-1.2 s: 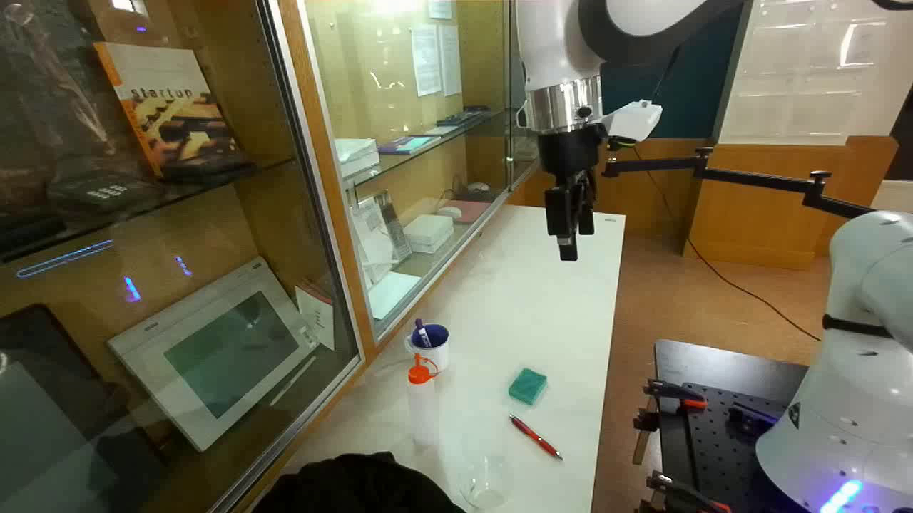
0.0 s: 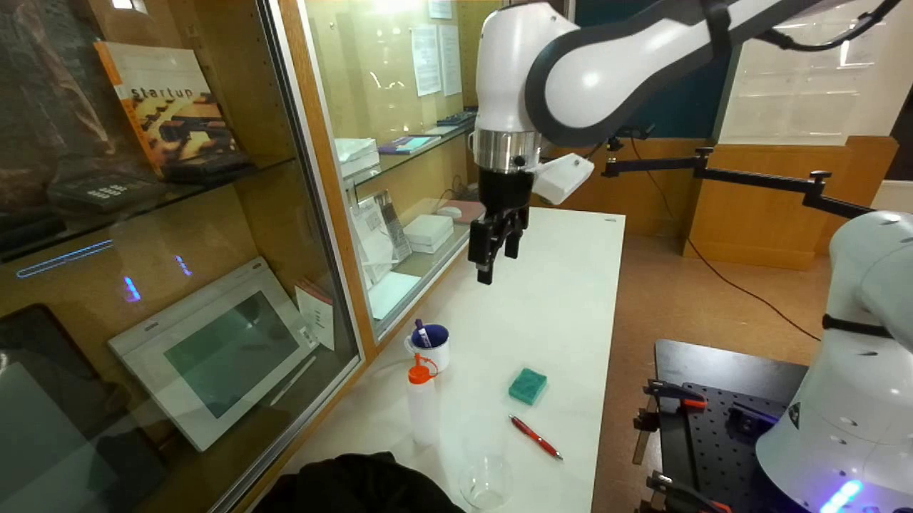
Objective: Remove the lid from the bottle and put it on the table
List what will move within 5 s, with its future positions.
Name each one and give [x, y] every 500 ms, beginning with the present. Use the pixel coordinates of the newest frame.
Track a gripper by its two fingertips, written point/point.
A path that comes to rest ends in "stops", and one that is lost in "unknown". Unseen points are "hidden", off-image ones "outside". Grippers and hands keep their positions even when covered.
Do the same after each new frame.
orange nozzle lid: [419, 372] [419, 372] [419, 372] [419, 372] [419, 372] [423, 370] [424, 370] [419, 366] [413, 357] [425, 358] [430, 356]
translucent plastic bottle: [424, 410] [424, 410] [424, 410] [424, 410] [424, 410] [425, 409] [424, 408] [419, 404] [412, 396] [445, 420] [475, 436]
gripper: [508, 257]/[485, 280] [474, 293]/[449, 318] [466, 312]/[439, 337] [453, 327]/[424, 352] [441, 336]/[411, 362] [432, 353]/[419, 365] [426, 360]/[423, 363] [421, 358]/[417, 361] [414, 347]/[410, 350] [431, 351]/[428, 354] [432, 350]/[429, 353]

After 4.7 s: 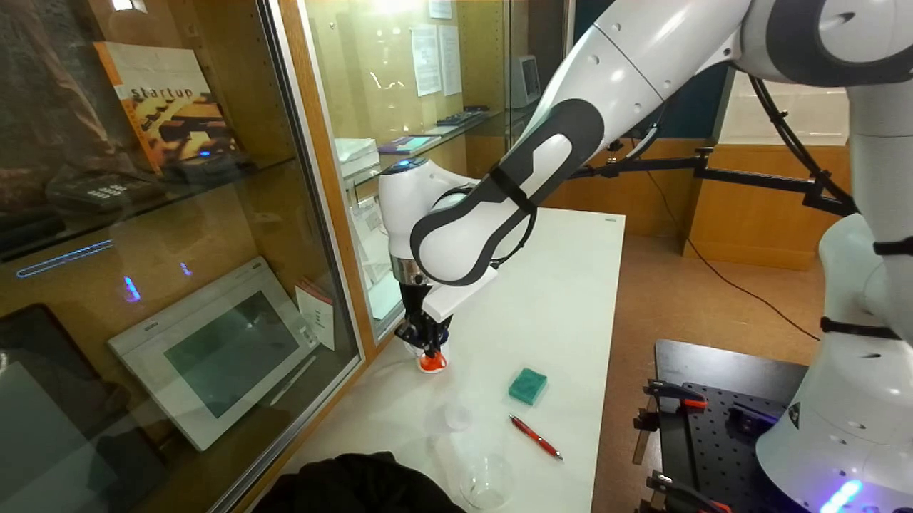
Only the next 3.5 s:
orange nozzle lid: [431, 361] [429, 354] [447, 304] [477, 278] [492, 301] [492, 316] [491, 340] [490, 342]
translucent plastic bottle: [464, 435] [481, 436] [500, 420] [490, 423] [470, 433] [474, 431] [492, 421] [487, 425]
clear plastic cup: [486, 482] [497, 499] stops
gripper: [433, 352]/[429, 355] [431, 346]/[427, 349] [448, 293]/[443, 295] [479, 269]/[475, 270] [496, 296]/[492, 297] [496, 307]/[492, 308] [493, 337]/[489, 337] [491, 327]/[472, 327]

